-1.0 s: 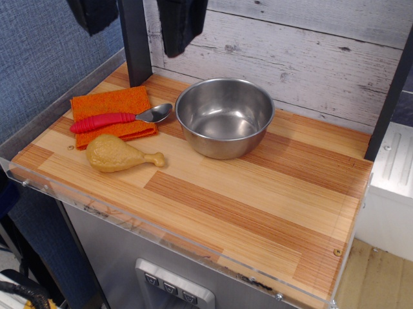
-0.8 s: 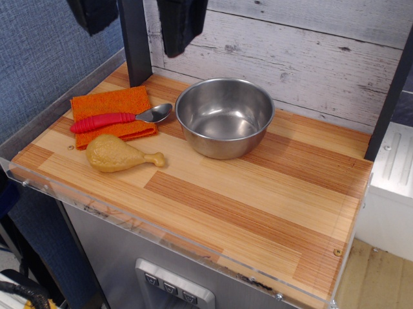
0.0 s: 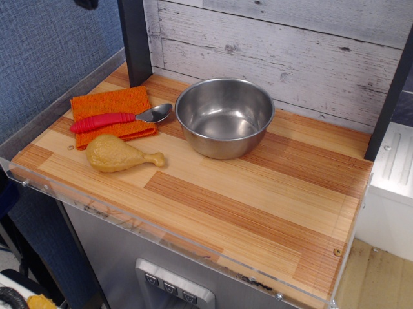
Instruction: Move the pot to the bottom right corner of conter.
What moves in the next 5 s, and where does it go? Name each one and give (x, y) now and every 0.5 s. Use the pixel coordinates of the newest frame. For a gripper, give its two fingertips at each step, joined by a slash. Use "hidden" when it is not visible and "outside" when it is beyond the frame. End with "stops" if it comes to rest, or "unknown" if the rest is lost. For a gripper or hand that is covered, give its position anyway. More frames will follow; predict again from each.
stainless steel pot: (225, 118) (225, 118) (225, 118) (225, 118) (225, 118) (225, 118) (225, 110) (224, 108) (229, 96) (237, 128) (253, 162)
black robot gripper: (90, 8)/(164, 0) (110, 59)/(175, 39) (119, 102)/(174, 88) (143, 119)/(190, 105) (157, 137)/(200, 125) (170, 138)/(194, 130) (181, 133)/(192, 127) (176, 126)/(187, 120) (170, 109)/(183, 103) (165, 134)/(180, 134) (182, 162)/(194, 164)

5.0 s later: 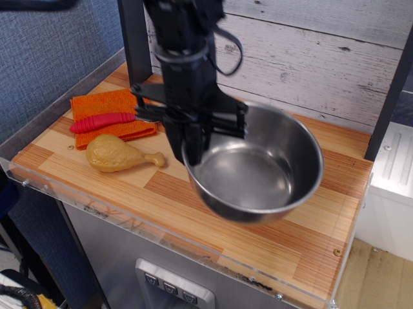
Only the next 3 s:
stainless steel pot: (253, 162) (268, 188) (276, 213) (279, 216) stops
black robot gripper: (182, 162)/(194, 164) (202, 182)/(213, 185) (210, 196)/(224, 201) (202, 185)/(241, 201) (199, 171)/(245, 192) (196, 109)/(243, 130) (185, 60)/(232, 81)

